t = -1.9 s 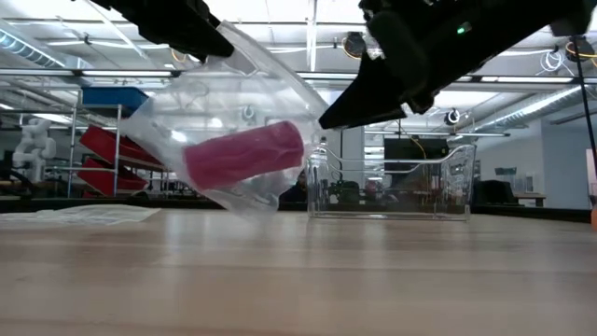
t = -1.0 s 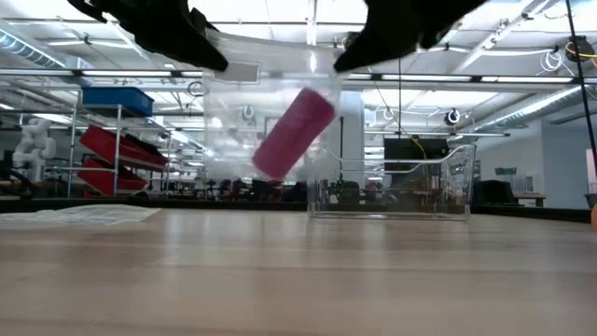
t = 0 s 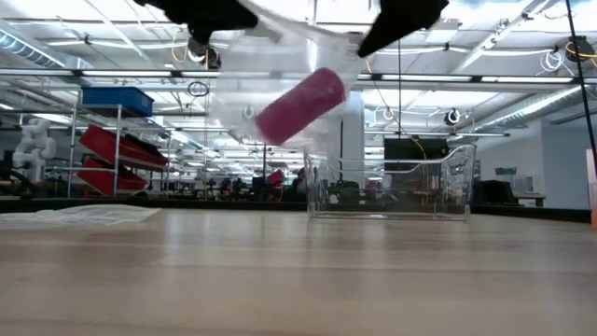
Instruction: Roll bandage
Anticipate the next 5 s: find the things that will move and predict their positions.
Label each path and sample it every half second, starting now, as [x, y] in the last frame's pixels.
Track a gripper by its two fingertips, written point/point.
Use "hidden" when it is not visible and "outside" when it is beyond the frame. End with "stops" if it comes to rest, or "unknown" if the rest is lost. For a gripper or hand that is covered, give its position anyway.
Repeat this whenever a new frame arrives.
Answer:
clear plastic zip bag: [285, 82] [390, 82] [375, 91] [375, 154] [379, 161] [383, 167] [387, 174] stops
pink bandage roll: [299, 106] [411, 92] [392, 105] [389, 166] [391, 174] [393, 181] [395, 189] stops
robot's left gripper: [258, 25]/[258, 24] [302, 57]/[303, 56] [303, 49]/[304, 47] [278, 28]/[277, 26] [278, 25]/[278, 24] [276, 36]/[276, 36] [266, 46]/[267, 46] [250, 81]/[250, 80] [158, 143]/[158, 143] [97, 195]/[97, 196] [101, 208]/[100, 209]
robot's right gripper: [364, 53]/[364, 53] [423, 35]/[423, 35] [417, 48]/[417, 48] [409, 113]/[409, 113] [415, 140]/[415, 140] [415, 130]/[429, 128] [392, 106]/[402, 109] [355, 81]/[360, 93] [331, 164]/[334, 168] [298, 110]/[299, 120] [305, 124]/[306, 131]

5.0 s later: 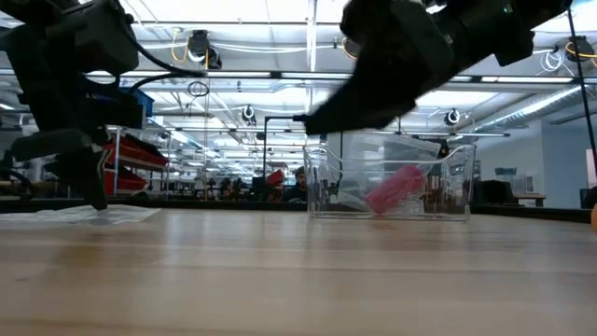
orange bandage roll: [595, 218] [595, 218] [595, 218] [595, 218] [595, 218] [595, 218] [595, 218] [589, 220] [567, 226] [570, 227] [565, 227]
robot's left gripper: [101, 208]/[100, 209] [200, 134]/[200, 133] [258, 32]/[258, 30] [297, 65]/[296, 63] [323, 92]/[323, 90] [356, 93]/[356, 91] [360, 123]/[360, 121] [354, 137]/[354, 136] [361, 112]/[360, 110] [354, 133]/[353, 132] [354, 131]/[353, 130]
robot's right gripper: [305, 124]/[306, 131] [439, 187]/[434, 188] [473, 160]/[473, 156] [505, 156]/[502, 154] [593, 182]/[576, 178] outside outside outside [547, 186]/[533, 202] [569, 145]/[535, 163] outside

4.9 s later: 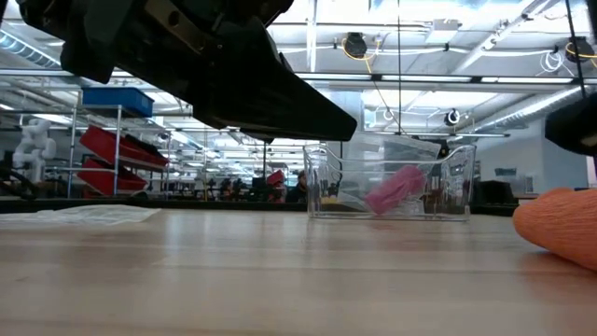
orange bandage roll: [570, 227] [543, 227] [517, 227] [522, 224] [527, 221] [530, 222] [531, 223] [529, 222] [530, 222] [535, 215] [549, 221]
robot's left gripper: [354, 131]/[353, 130] [354, 130]/[353, 129] [372, 123]/[372, 122] [427, 199]/[434, 209] [424, 210]/[446, 224] [441, 206]/[466, 219] [460, 243]/[490, 266] [450, 243]/[480, 265] [434, 218]/[455, 244] [453, 203]/[478, 219] [483, 228]/[494, 234]
robot's right gripper: outside outside [542, 242]/[529, 242] [544, 238]/[531, 240] [534, 227]/[522, 230] [518, 223]/[507, 225] [518, 222]/[508, 225] [535, 220]/[524, 223] [561, 221]/[549, 224] [560, 220]/[548, 223] [532, 212]/[523, 215]

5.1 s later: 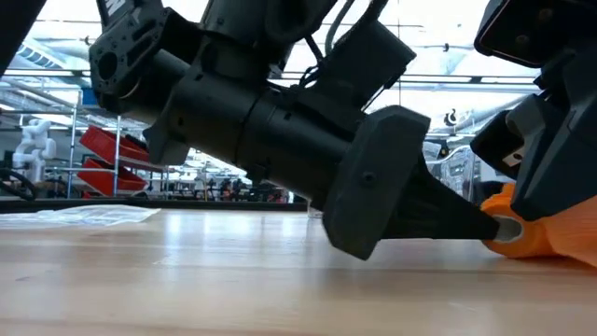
orange bandage roll: [552, 224] [548, 219] [549, 220] [550, 220] [552, 223] [553, 224] [554, 225] [555, 226] [557, 227] [565, 218] [568, 203]
robot's left gripper: [483, 225]/[493, 229] [469, 247]/[470, 247] [471, 253]/[471, 253] [470, 249]/[476, 253] [473, 211]/[492, 217] [480, 228]/[499, 239] [490, 228]/[508, 242] [489, 232]/[505, 248] [497, 220]/[514, 235] [505, 205]/[524, 218] [528, 194]/[531, 196]
robot's right gripper: [532, 213]/[523, 216] [578, 69]/[561, 81] outside outside outside outside outside outside outside outside outside

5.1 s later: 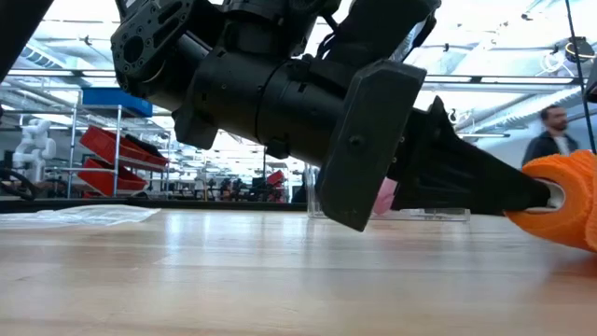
orange bandage roll: [569, 200] [578, 187] [547, 182] [499, 134] [469, 128] [442, 134] [416, 139] [425, 140] [419, 141] [407, 143] [396, 145]
robot's left gripper: [530, 191]/[532, 192] [553, 168]/[555, 169] [493, 175]/[494, 175] [420, 118]/[420, 118] [346, 44]/[346, 44] [329, 16]/[329, 16] outside outside outside [312, 3]/[312, 3] [314, 25]/[314, 25]
robot's right gripper: outside outside outside [571, 106]/[570, 107] [540, 38]/[538, 42] outside outside/[473, 5] outside outside outside [392, 30]/[396, 38]

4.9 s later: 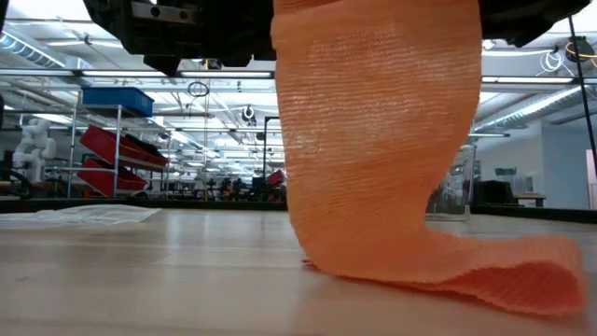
orange bandage roll: [396, 145] [393, 145] [407, 145] [403, 149] [402, 149] [395, 149] [400, 147] [409, 147] [415, 149] stops
robot's left gripper: [311, 21]/[311, 21] [315, 28]/[315, 28] [312, 14]/[312, 14] [317, 34]/[317, 34] [317, 43]/[317, 43] [310, 50]/[310, 50] [294, 12]/[294, 12] [311, 52]/[311, 52] [317, 48]/[317, 48] stops
robot's right gripper: [398, 25]/[401, 34] [386, 39]/[389, 46] outside outside [457, 38]/[459, 45] [432, 14]/[429, 28] outside/[446, 8] [462, 2]/[451, 15] outside outside [446, 15]/[434, 26]

